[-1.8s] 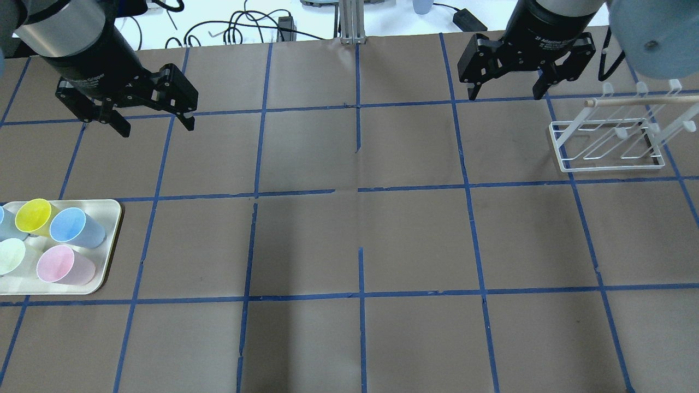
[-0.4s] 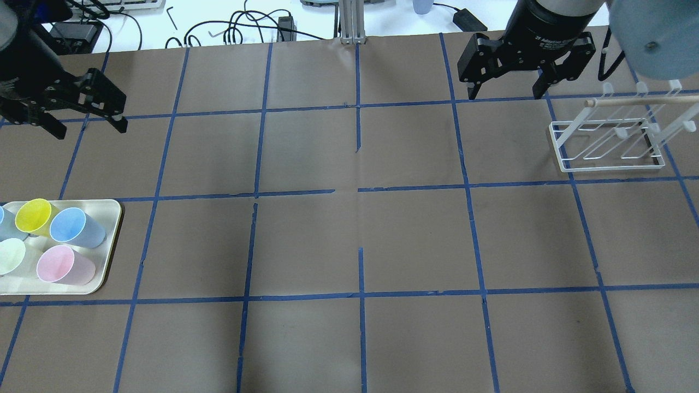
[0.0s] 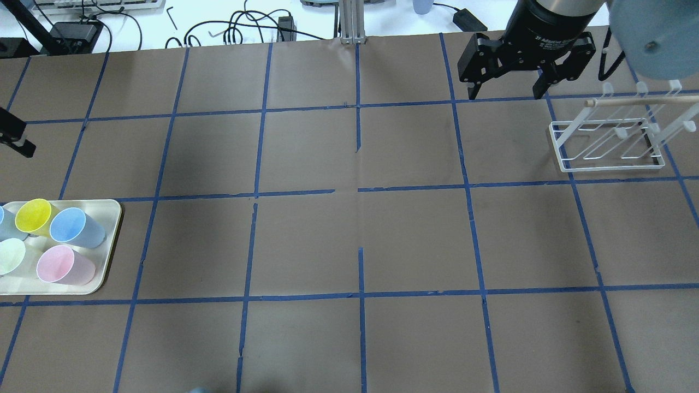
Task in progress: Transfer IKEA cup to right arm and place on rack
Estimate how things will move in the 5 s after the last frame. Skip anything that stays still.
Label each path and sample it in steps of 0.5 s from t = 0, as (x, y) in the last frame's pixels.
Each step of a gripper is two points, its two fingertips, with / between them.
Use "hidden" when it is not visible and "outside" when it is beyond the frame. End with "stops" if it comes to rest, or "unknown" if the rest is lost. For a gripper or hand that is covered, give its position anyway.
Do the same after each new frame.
robot's left gripper: outside/(33, 152) outside outside outside outside outside outside outside outside outside outside

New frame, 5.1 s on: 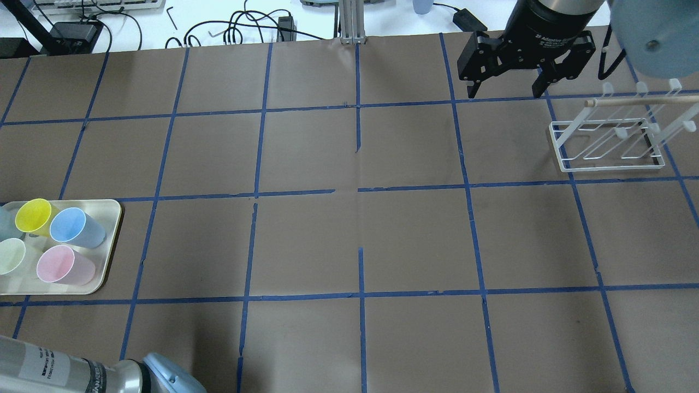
pale grey cup: hidden hidden hidden hidden (33, 169) (123, 123) (214, 78) (293, 38) (354, 26) (405, 36) (422, 40)
robot's left gripper: outside outside outside outside outside (109, 131)/(109, 131) (204, 98)/(204, 97) (290, 53)/(290, 52) (354, 41)/(354, 40) (400, 57)/(400, 56) (413, 58)/(413, 57)
robot's right gripper: (473, 94)/(533, 94) (473, 93)/(533, 94) (473, 94)/(533, 94) (473, 93)/(533, 94) (485, 85)/(545, 88) (520, 65)/(579, 81) (538, 60)/(584, 94) (526, 46)/(555, 102) (503, 13)/(515, 85) outside/(476, 62) outside/(456, 62)

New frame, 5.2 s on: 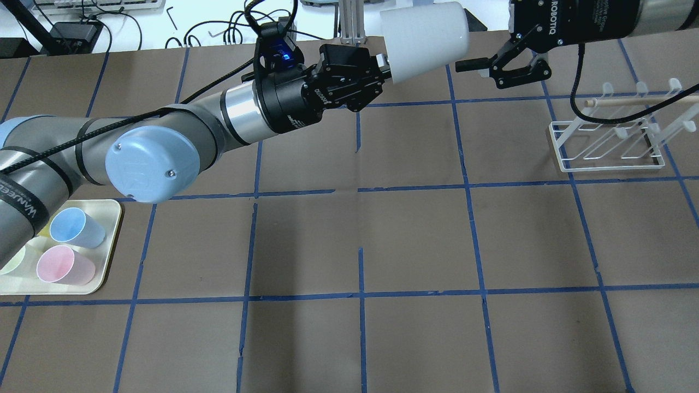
pale grey cup: (425, 40) (427, 42) (428, 43) (430, 45) (427, 34) (427, 29) (428, 25) (443, 16) (489, 21) (535, 38) (578, 58)
robot's left gripper: (415, 58)/(414, 57) (417, 60)/(417, 59) (418, 60)/(418, 59) (419, 62)/(418, 59) (420, 66)/(417, 53) (420, 65)/(417, 52) (420, 65)/(417, 53) (420, 64)/(417, 51) (408, 57)/(403, 40) (337, 98)/(336, 82) (282, 151)/(292, 144)
robot's right gripper: outside/(455, 62) outside/(453, 62) outside/(442, 69) outside/(443, 71) outside/(438, 65) (429, 4)/(435, 59) outside/(436, 54) outside/(447, 43) outside/(499, 35) (538, 45)/(563, 68) (573, 82)/(606, 92)

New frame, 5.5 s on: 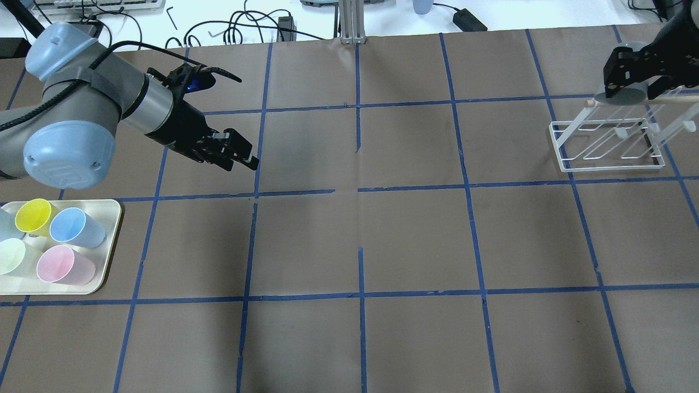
pale grey cup: (624, 79) (647, 69) (642, 77) (643, 87) (653, 92) (650, 102) (645, 109) (638, 120) (643, 135) (644, 139) (644, 140)
robot's left gripper: (235, 168)/(258, 167) (222, 160)/(256, 164) (201, 152)/(248, 161) (197, 154)/(247, 162) (197, 154)/(247, 161) (196, 152)/(246, 160) (196, 152)/(246, 159) (177, 146)/(230, 149) (166, 141)/(220, 136) stops
robot's right gripper: (606, 94)/(642, 96) (630, 90)/(669, 89) (621, 99)/(660, 98) (617, 117)/(653, 117) (634, 117)/(672, 118) (634, 123)/(671, 125) (632, 126)/(669, 128) (623, 125)/(657, 127) (628, 123)/(652, 124) (637, 119)/(642, 120) (630, 108)/(661, 109)

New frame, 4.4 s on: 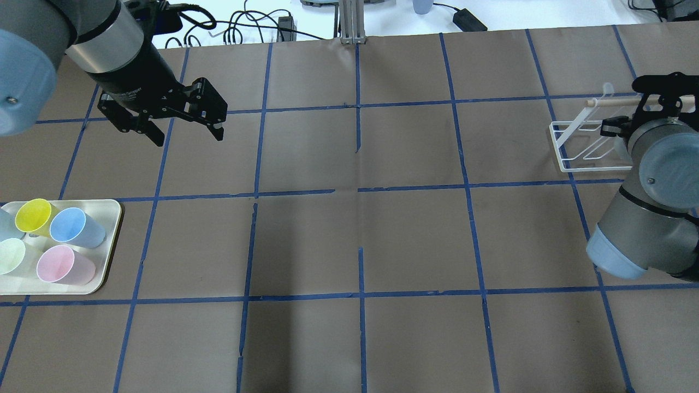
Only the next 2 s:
robot's right gripper: (638, 121)/(641, 121) (629, 109)/(659, 109) (623, 101)/(686, 100) (596, 84)/(659, 80) (540, 72)/(602, 68)

